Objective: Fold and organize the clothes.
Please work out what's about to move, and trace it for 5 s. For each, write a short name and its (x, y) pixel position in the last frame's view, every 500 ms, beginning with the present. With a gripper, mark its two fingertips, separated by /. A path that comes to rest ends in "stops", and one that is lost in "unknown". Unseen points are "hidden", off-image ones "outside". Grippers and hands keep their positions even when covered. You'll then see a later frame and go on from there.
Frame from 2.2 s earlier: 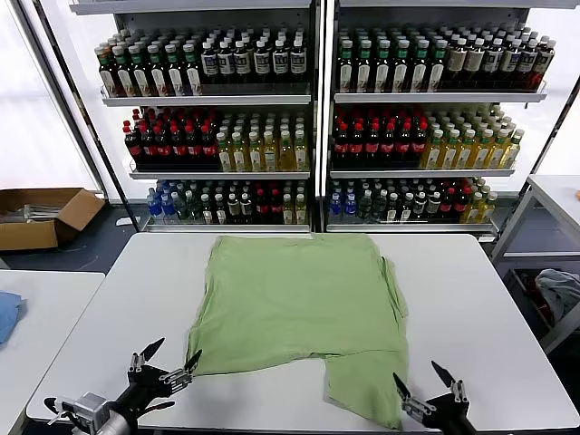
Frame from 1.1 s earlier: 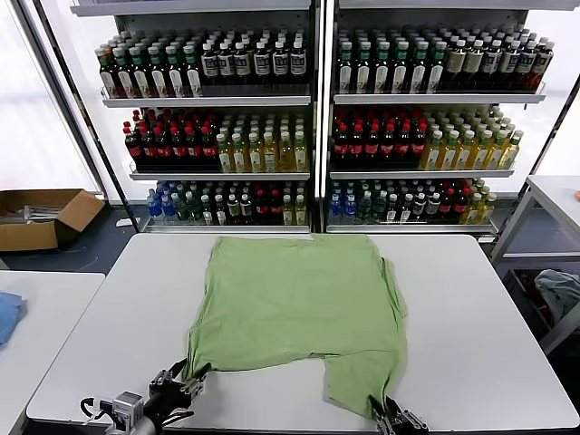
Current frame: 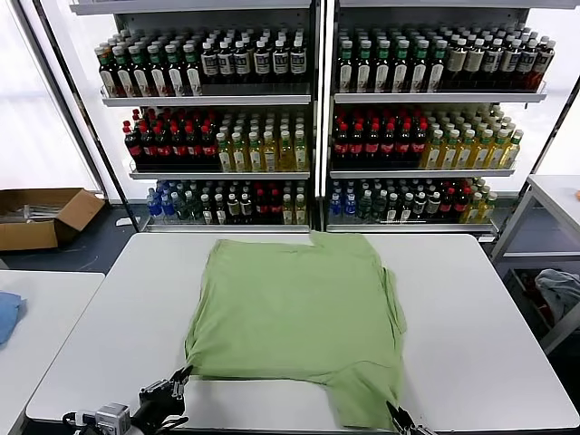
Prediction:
green polo shirt: (301, 320) (301, 318) (302, 304) (300, 297) (299, 295) (299, 295) (299, 297) (298, 299) (299, 314) (301, 332) (301, 332)
robot's left gripper: (190, 365)/(192, 365) (187, 350)/(189, 350) (196, 311)/(198, 312) (201, 293)/(203, 294) (185, 293)/(205, 298) (186, 311)/(215, 317) (199, 317)/(210, 319) (198, 325)/(199, 326) (191, 353)/(193, 353) (181, 375)/(185, 376) (171, 341)/(195, 346)
robot's right gripper: (392, 405)/(389, 406) (394, 371)/(392, 372) (390, 325)/(387, 325) (376, 299)/(370, 299) (403, 309)/(376, 310) (400, 343)/(376, 345) (385, 349)/(380, 350) (388, 352)/(385, 352) (401, 373)/(398, 374) (415, 378)/(400, 382) (425, 325)/(392, 334)

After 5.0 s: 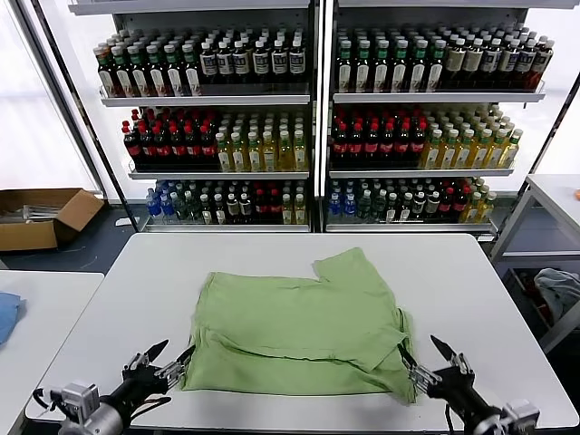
green polo shirt: (301, 332) (301, 332) (301, 332) (301, 331) (299, 328) (295, 327) (294, 327) (291, 333) (291, 345) stops
robot's left gripper: (171, 338)/(197, 344) (184, 295)/(215, 305) (200, 272)/(227, 281) (198, 272)/(225, 280) (206, 277)/(225, 282) (215, 284)/(218, 285) (210, 280)/(211, 280) (198, 273)/(200, 273) (199, 321)/(201, 321) (172, 333)/(192, 337) (167, 342)/(203, 339)
robot's right gripper: (424, 321)/(390, 330) (393, 281)/(366, 287) (377, 259)/(351, 263) (369, 258)/(345, 262) (358, 263)/(347, 264) (349, 261)/(348, 261) (355, 254)/(353, 254) (368, 282)/(366, 282) (387, 329)/(383, 329) (462, 314)/(436, 313) (502, 328)/(462, 323)

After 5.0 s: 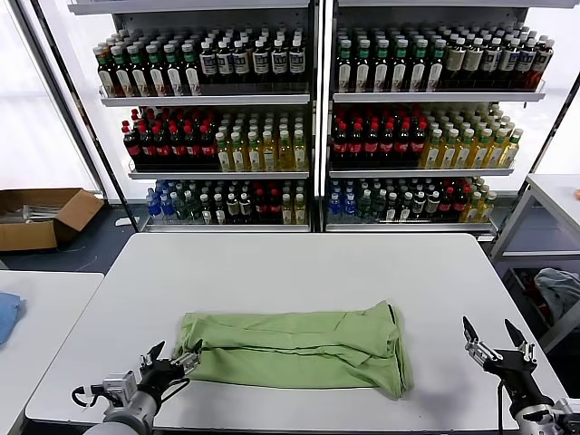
green polo shirt: (294, 349) (295, 349) (279, 349) (203, 341) (168, 334) (182, 337) (195, 342) (205, 346) (205, 346) (206, 346) (187, 340)
robot's left gripper: (167, 342)/(203, 339) (182, 353)/(207, 348) (186, 352)/(191, 351) (85, 315)/(87, 314) (68, 272)/(71, 272) (168, 286)/(170, 286) (233, 329)/(236, 330) (234, 322)/(257, 327) (166, 303)/(204, 304) (144, 319)/(179, 316) (153, 330)/(181, 327)

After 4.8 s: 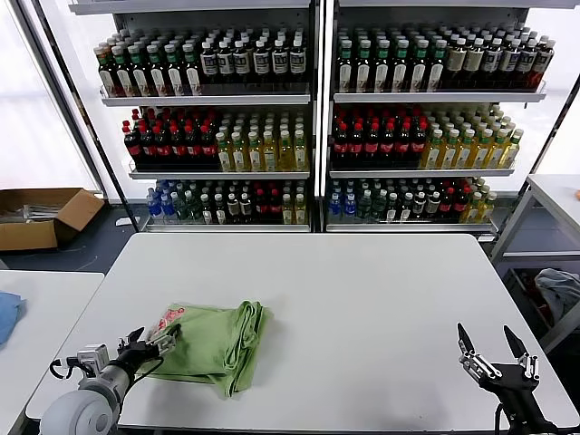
green polo shirt: (208, 346) (157, 331) (107, 316) (78, 305) (132, 310) (215, 318) (253, 328) (266, 341) (257, 336) (259, 330) (291, 321)
robot's left gripper: (147, 327)/(180, 324) (167, 333)/(182, 331) (130, 309)/(133, 308) (23, 264)/(27, 263) (132, 282)/(135, 282) (263, 315)/(266, 315) (294, 309)/(310, 308) (250, 274)/(280, 272) (211, 260)/(242, 256) (200, 261)/(231, 256) (203, 266)/(234, 261)
robot's right gripper: (500, 330)/(456, 326) (502, 327)/(457, 323) (501, 324)/(457, 320) (500, 322)/(456, 318) (514, 327)/(470, 321) (506, 329)/(461, 324) (456, 330)/(416, 329) (358, 348)/(324, 350) (301, 361)/(280, 366) (304, 342)/(301, 343) (349, 315)/(346, 316)

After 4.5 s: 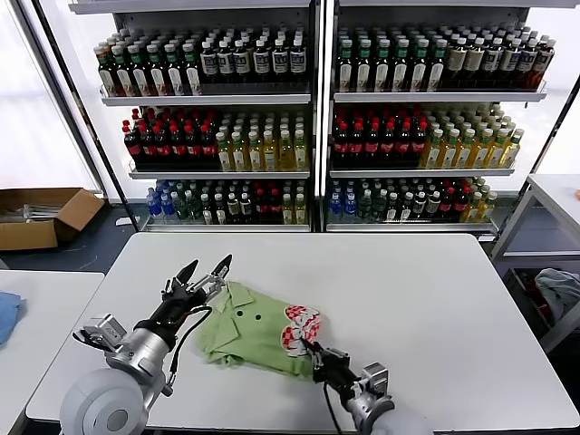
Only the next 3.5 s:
green polo shirt: (259, 330) (291, 321) (323, 312) stops
robot's left gripper: (200, 261)/(231, 256) (203, 266)/(234, 261) (202, 268)/(233, 263) (203, 271)/(234, 265) (204, 274)/(235, 269) (198, 275)/(230, 271) (170, 277)/(205, 276) (141, 280)/(178, 278)
robot's right gripper: (304, 342)/(301, 343) (349, 315)/(346, 316) (382, 292)/(368, 298) (367, 279)/(338, 289) (346, 302)/(314, 311) (388, 280)/(351, 286) (464, 293)/(422, 295) (511, 313)/(465, 310)

